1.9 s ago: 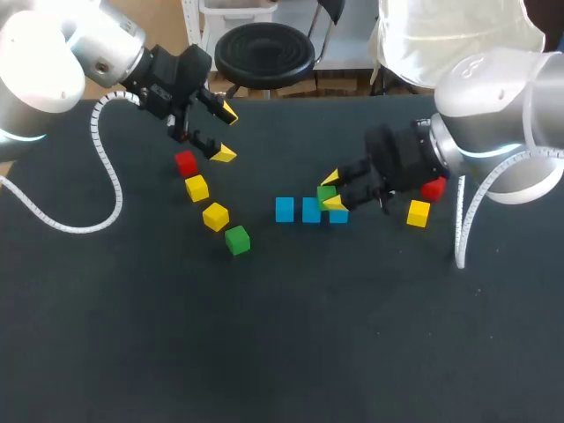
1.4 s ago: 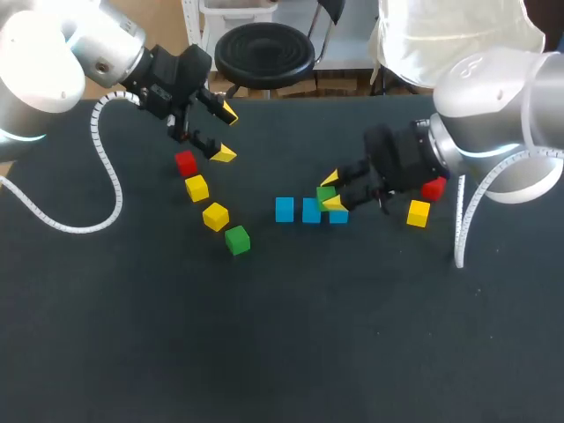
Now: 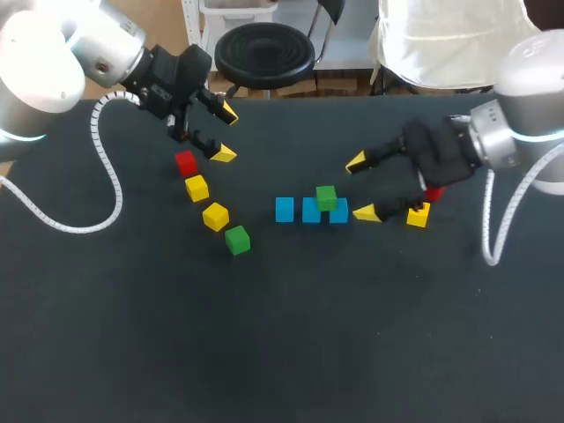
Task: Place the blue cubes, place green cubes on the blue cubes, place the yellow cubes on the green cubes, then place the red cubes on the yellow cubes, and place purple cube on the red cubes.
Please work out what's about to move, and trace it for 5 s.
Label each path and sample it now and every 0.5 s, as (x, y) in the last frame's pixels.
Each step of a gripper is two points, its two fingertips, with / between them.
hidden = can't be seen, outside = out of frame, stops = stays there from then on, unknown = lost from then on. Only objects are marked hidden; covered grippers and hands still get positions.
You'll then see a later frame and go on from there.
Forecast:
robot's left gripper: (234, 121)/(231, 156) (234, 121)/(231, 156) (234, 121)/(231, 156) (234, 121)/(231, 156) (231, 118)/(229, 154) (197, 123)/(200, 163) (191, 132)/(198, 176) (191, 163)/(206, 205) (205, 212)/(222, 260) (232, 223)/(245, 268) (231, 224)/(244, 270)
robot's right gripper: (356, 213)/(350, 171) (385, 215)/(375, 172) (404, 218)/(392, 173) (411, 226)/(399, 180) stops

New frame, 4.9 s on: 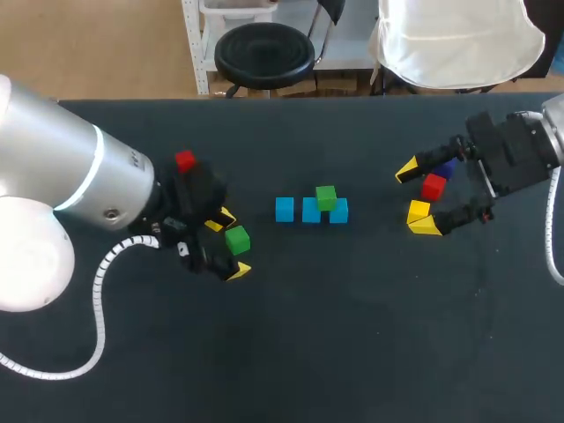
green cube: (237, 241) (237, 241) (237, 241) (237, 241) (238, 240) (240, 239) (240, 239) (240, 239) (241, 239) (241, 239) (248, 237)
robot's left gripper: (231, 223)/(244, 268) (228, 235)/(250, 280) (226, 246)/(249, 288) (226, 232)/(248, 271) (229, 229)/(249, 266) (233, 213)/(248, 253) (233, 209)/(237, 249) (234, 220)/(241, 260) (235, 223)/(241, 257) (237, 233)/(239, 249) (243, 232)/(245, 246)

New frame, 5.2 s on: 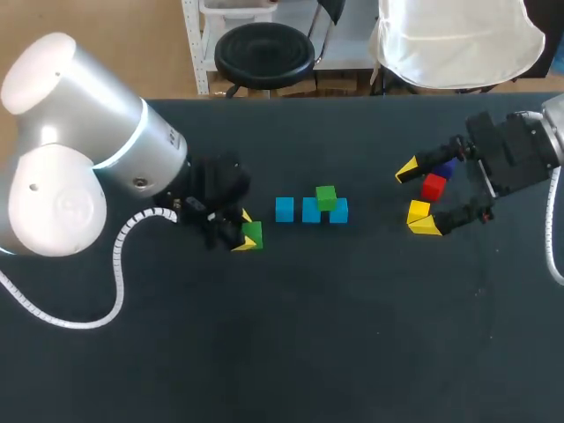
green cube: (252, 235) (254, 233) (257, 231) (262, 219) (269, 202) (281, 193) (297, 185) (298, 186) (296, 187) (295, 189) (297, 197)
robot's left gripper: (249, 228)/(250, 244) (255, 230)/(254, 246) (255, 230)/(254, 246) (261, 196)/(258, 213) (271, 191)/(267, 208) (277, 186)/(273, 203) (297, 174)/(294, 189) (296, 179)/(294, 194) (296, 180)/(294, 194) (289, 183)/(290, 196) (293, 192)/(294, 205)

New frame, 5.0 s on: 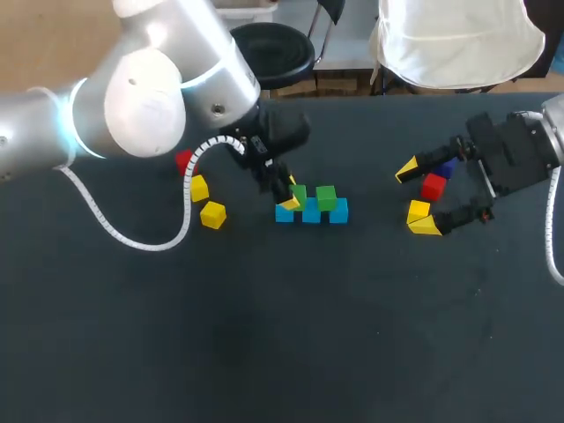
robot's left gripper: (293, 192)/(294, 205) (293, 190)/(294, 202) (293, 192)/(293, 204) (294, 194)/(295, 207) (295, 190)/(296, 202) (295, 191)/(296, 203) (295, 191)/(296, 203) (295, 192)/(295, 204) (294, 188)/(296, 210) (289, 166)/(295, 201) (272, 151)/(278, 190)

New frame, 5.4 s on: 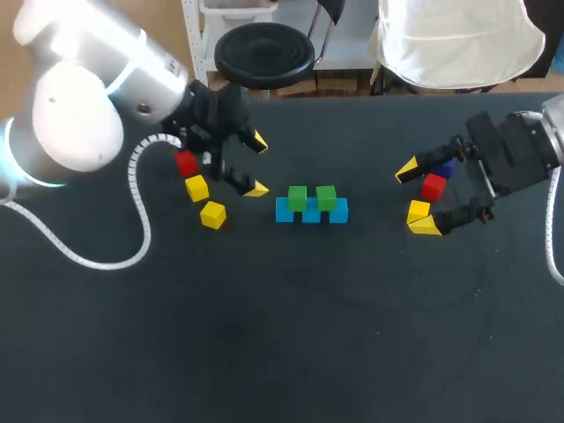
robot's left gripper: (264, 150)/(263, 190) (247, 134)/(244, 173) (238, 133)/(235, 173) (238, 133)/(234, 173) (238, 134)/(234, 175) (217, 157)/(203, 196) (215, 154)/(200, 192) (209, 184)/(189, 220) (217, 193)/(199, 229) (215, 191)/(198, 226) (212, 198)/(200, 223)
robot's right gripper: (411, 226)/(399, 180) (411, 226)/(399, 180) (412, 220)/(400, 174) (406, 185)/(395, 139) (398, 181)/(386, 136) stops

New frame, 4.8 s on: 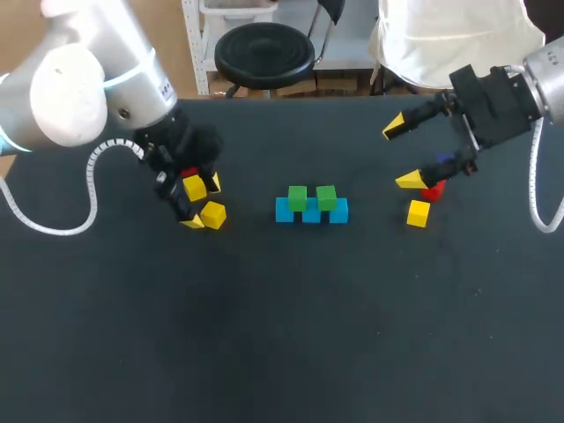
yellow cube: (213, 215) (214, 215) (216, 215) (217, 217) (221, 215) (227, 208) (234, 201) (235, 200) (252, 189) (277, 187) (285, 183)
robot's left gripper: (215, 192)/(199, 225) (214, 203)/(206, 218) (214, 207)/(206, 222) (219, 207)/(210, 225) (217, 205)/(212, 217) (229, 195)/(225, 208) (231, 192)/(228, 205) (231, 192)/(228, 205) (247, 178)/(244, 191) (275, 177)/(274, 190) (282, 172)/(281, 186)

